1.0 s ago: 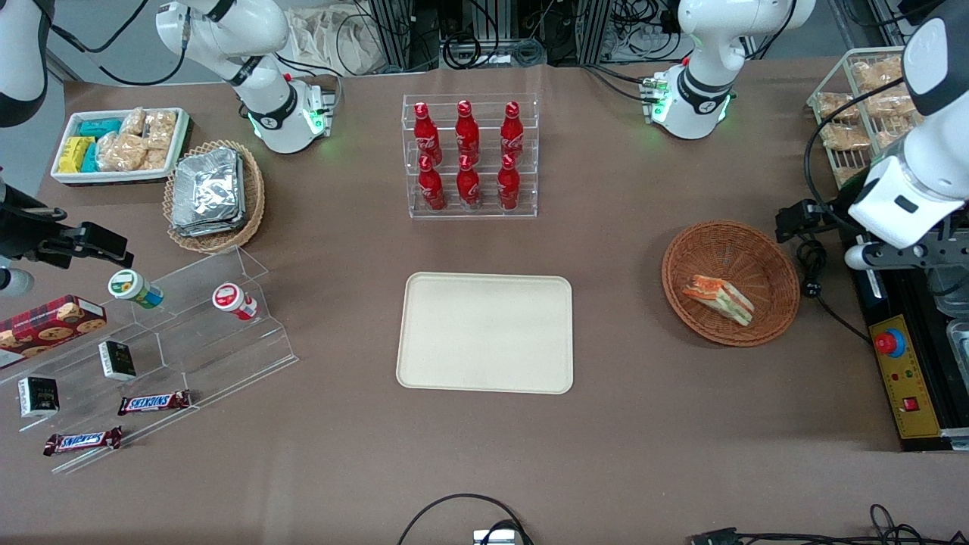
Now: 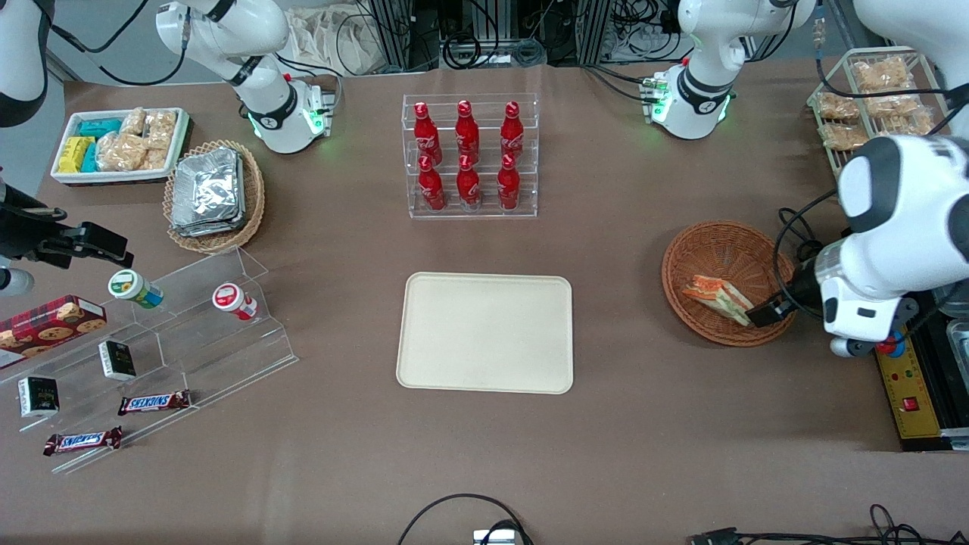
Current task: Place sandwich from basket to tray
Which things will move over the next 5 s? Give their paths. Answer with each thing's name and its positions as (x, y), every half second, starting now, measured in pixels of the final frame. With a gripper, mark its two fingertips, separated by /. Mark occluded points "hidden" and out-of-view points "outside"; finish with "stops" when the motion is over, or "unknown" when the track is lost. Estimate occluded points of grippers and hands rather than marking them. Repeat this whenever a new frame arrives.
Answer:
wrapped triangular sandwich: (719, 298) (719, 298) (719, 298) (719, 298) (719, 299) (734, 306) (662, 309) (577, 322) (541, 329) stops
gripper: (750, 317)/(786, 288) (728, 316)/(743, 280) (719, 306)/(731, 269) (714, 313)/(725, 277) (715, 308)/(720, 289) (733, 308)/(736, 299) (679, 306)/(688, 301) (570, 305)/(580, 304) (539, 315)/(548, 315) (533, 320)/(558, 321) (551, 322)/(596, 322)

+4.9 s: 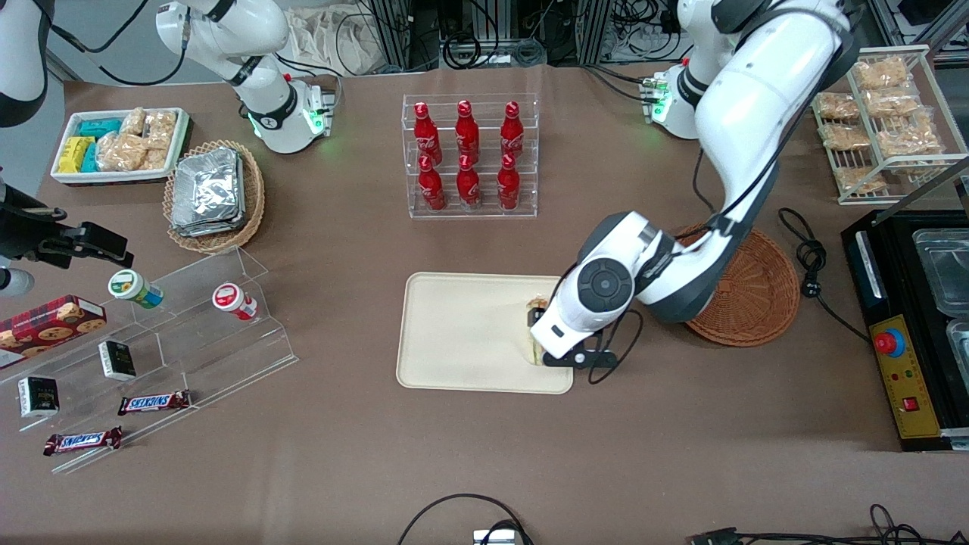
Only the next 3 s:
gripper: (543, 324)/(587, 325) (610, 301)/(657, 299) (654, 275)/(704, 272) (674, 283)/(725, 278) (697, 284)/(747, 274) (734, 258)/(788, 249) (768, 236)/(827, 234)

